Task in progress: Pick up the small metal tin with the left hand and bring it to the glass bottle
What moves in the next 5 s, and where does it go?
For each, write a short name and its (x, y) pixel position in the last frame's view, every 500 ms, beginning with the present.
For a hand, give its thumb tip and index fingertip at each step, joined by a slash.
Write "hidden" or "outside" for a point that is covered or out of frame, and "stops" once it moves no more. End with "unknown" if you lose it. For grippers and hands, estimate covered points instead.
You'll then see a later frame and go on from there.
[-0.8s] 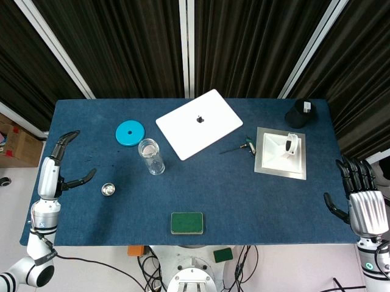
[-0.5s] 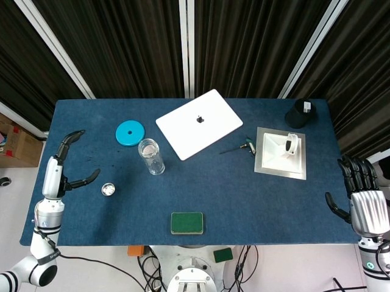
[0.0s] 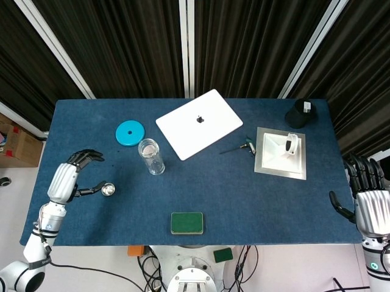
small metal tin: (108, 189) (108, 189) (108, 189) (108, 189) (108, 189) (109, 189) (97, 174) (112, 147) (133, 141) (144, 144) (147, 145)
left robot hand: (105, 182)/(104, 159) (105, 193)/(108, 180) (106, 192)/(109, 184) (107, 191)/(109, 185) (107, 191)/(109, 186) (107, 190)/(108, 186) (96, 175)/(96, 170) (108, 148)/(110, 144) (130, 140)/(131, 136) (142, 143)/(144, 140) (145, 144)/(147, 141)

